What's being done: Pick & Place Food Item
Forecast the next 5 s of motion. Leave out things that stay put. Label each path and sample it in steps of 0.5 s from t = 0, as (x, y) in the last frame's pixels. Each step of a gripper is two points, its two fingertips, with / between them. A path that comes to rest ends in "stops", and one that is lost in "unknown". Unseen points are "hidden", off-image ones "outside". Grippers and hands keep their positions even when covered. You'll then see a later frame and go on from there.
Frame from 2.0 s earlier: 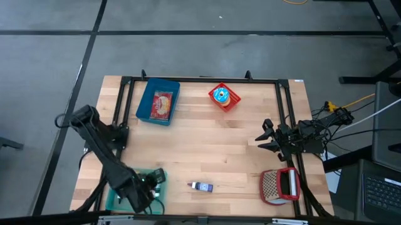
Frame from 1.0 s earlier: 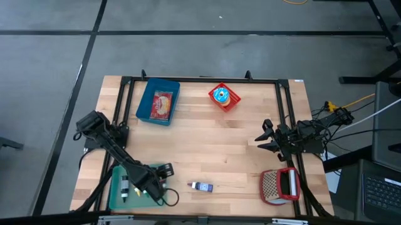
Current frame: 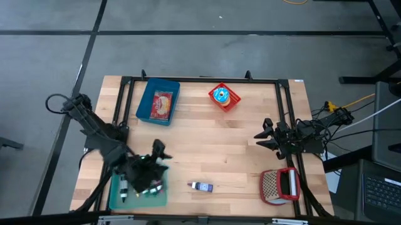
dark blue paint bottle: (201, 186) (201, 186) (201, 186) (201, 186) (201, 186) (201, 186) (187, 165) (166, 171) (161, 174) hidden hidden
robot's left gripper: (172, 157)/(169, 166) (190, 160)/(189, 169) (196, 176)/(195, 185) (203, 179)/(203, 188) (201, 181)/(201, 190) (198, 180)/(198, 187) (191, 168)/(193, 172) (162, 169)/(166, 172) (158, 177)/(162, 179) (159, 179)/(163, 180) (164, 177)/(170, 179)
robot's right gripper: (256, 143)/(254, 138) (257, 145)/(254, 140) (254, 149)/(251, 144) (256, 156)/(253, 151) (257, 156)/(254, 152) (257, 156)/(253, 151) (256, 156)/(253, 151) (257, 158)/(254, 154) (257, 161)/(254, 156) stops

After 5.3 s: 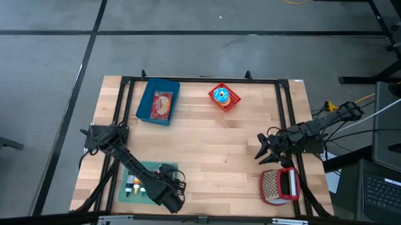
robot's left gripper: (165, 177)/(174, 180) (172, 170)/(182, 174) (197, 172)/(204, 186) (189, 211)/outside outside outside (167, 207)/outside (175, 184)/(169, 202) (158, 162)/(153, 175) (158, 159)/(154, 171) (157, 158)/(153, 170)
robot's right gripper: (259, 164)/(255, 159) (259, 164)/(255, 159) (292, 175)/(284, 172) (315, 178)/(306, 176) (312, 178)/(304, 175) (317, 181)/(308, 178) (319, 158)/(311, 153) (295, 143)/(290, 137) (286, 153)/(280, 147) (271, 160)/(267, 154) (273, 162)/(268, 157)

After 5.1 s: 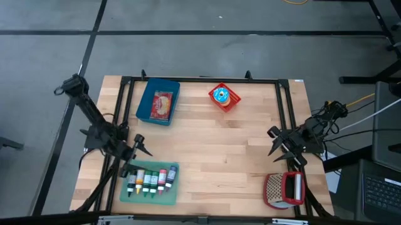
robot's left gripper: (153, 157)/(148, 169) (146, 148)/(140, 160) (146, 156)/(139, 166) (148, 153)/(141, 164) (148, 153)/(141, 164) (148, 153)/(142, 164) (148, 155)/(141, 165) (148, 154)/(141, 165) (148, 154)/(141, 165) (156, 139)/(152, 150) (157, 114)/(159, 123)
robot's right gripper: (273, 162)/(268, 156) (274, 162)/(269, 156) (268, 161)/(264, 155) (266, 162)/(261, 157) (268, 165)/(263, 159) (268, 165)/(264, 160) (267, 164)/(262, 158) (267, 164)/(262, 158) (267, 164)/(262, 158) (260, 153)/(257, 147) (255, 143)/(253, 137)

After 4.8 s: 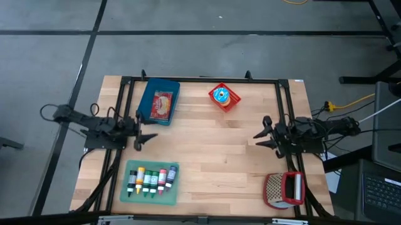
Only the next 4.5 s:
robot's left gripper: (158, 124)/(158, 135) (155, 107)/(158, 116) stops

